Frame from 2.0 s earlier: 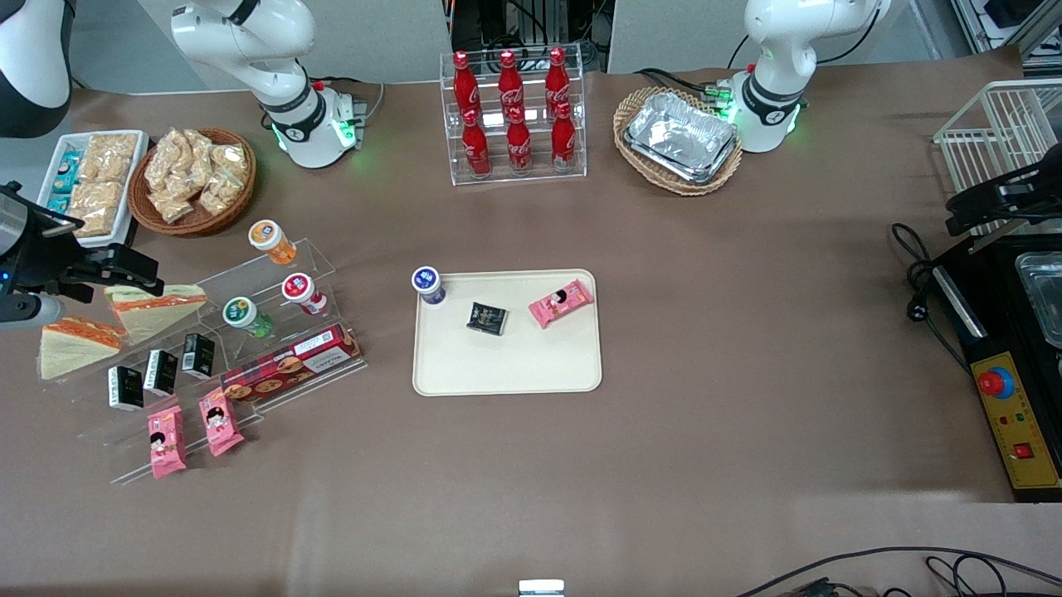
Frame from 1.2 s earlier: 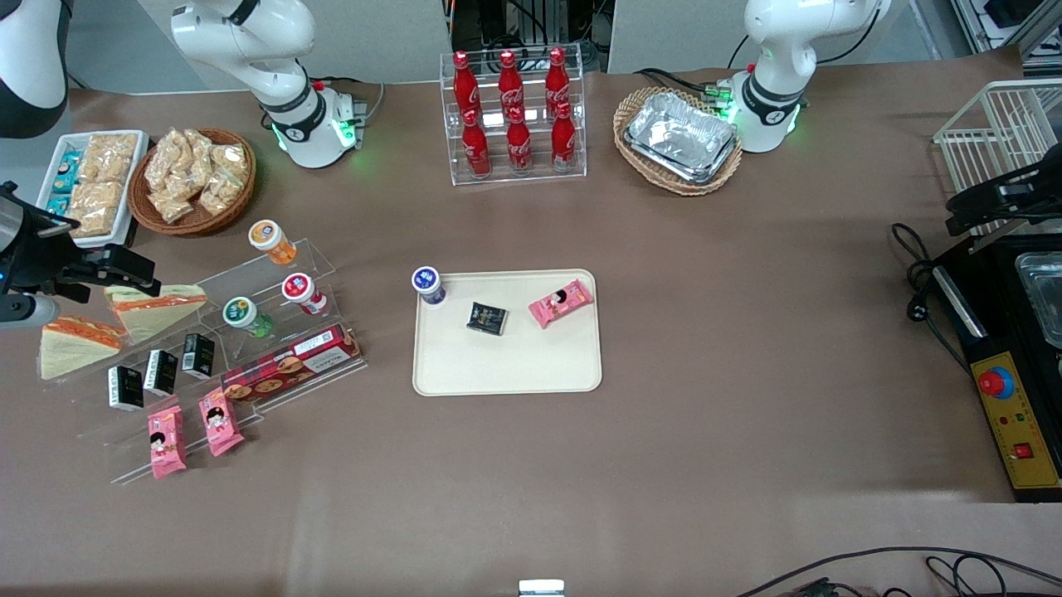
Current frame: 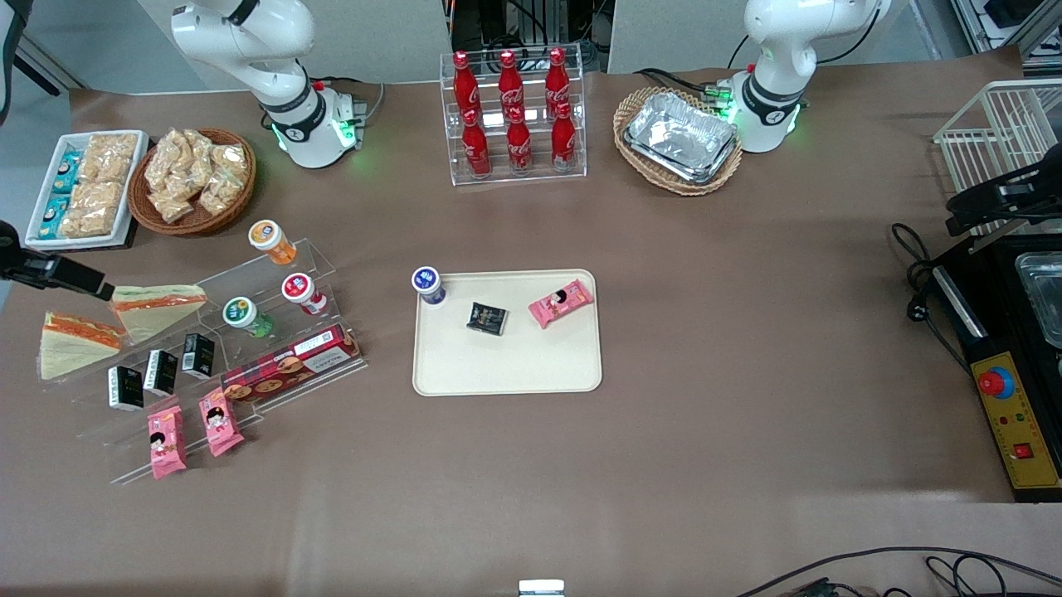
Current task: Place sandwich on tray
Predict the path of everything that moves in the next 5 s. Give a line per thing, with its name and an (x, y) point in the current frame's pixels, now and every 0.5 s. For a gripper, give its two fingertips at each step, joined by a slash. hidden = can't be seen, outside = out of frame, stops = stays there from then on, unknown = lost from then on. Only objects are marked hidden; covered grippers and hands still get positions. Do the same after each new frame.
wrapped triangular sandwich: (76, 345) (76, 345) (76, 345) (76, 345) (76, 345) (76, 345) (76, 345) (75, 345) (58, 350) (45, 356) (34, 362)
gripper: (52, 283)/(110, 294) (33, 265)/(65, 307) outside/(10, 314) outside (22, 298)/(29, 346) (37, 303)/(44, 351) (55, 308)/(62, 353) (66, 318)/(71, 355) (65, 333)/(68, 348) (9, 342)/(13, 351) (4, 352)/(13, 356)

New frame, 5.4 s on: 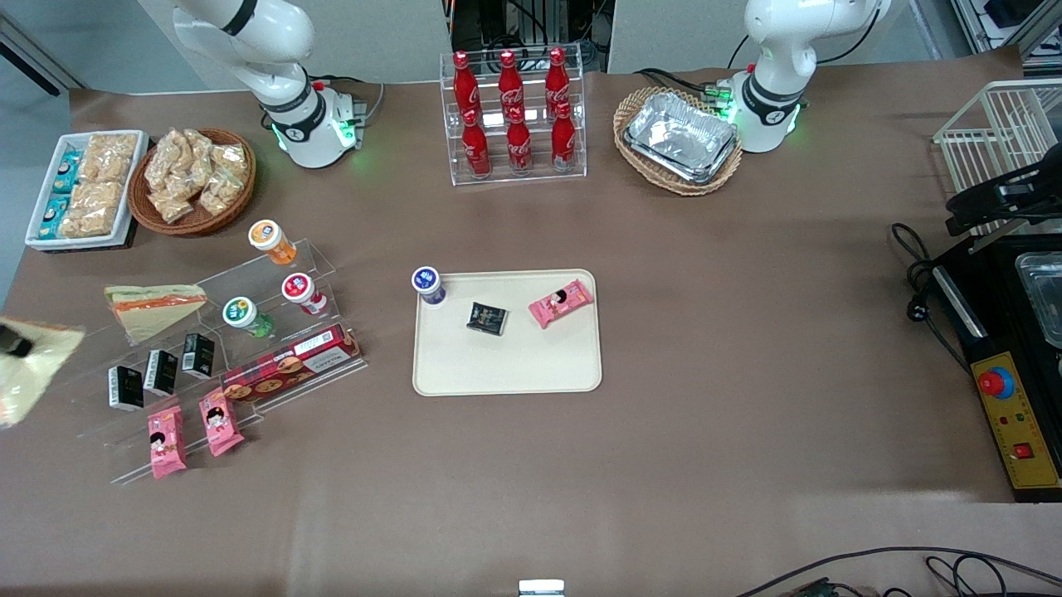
wrapped triangular sandwich: (25, 366) (166, 352) (310, 338) (402, 347) (448, 348) (482, 352) (502, 356) (512, 357) stops
gripper: (16, 348)/(26, 351) (158, 337)/(170, 336) (278, 322)/(289, 316) (369, 335)/(376, 326) (445, 333)/(449, 324) (468, 353)/(470, 344) (485, 358)/(487, 350) (503, 359)/(504, 352) (504, 365)/(506, 348) (480, 375)/(500, 333) (371, 365)/(418, 329)

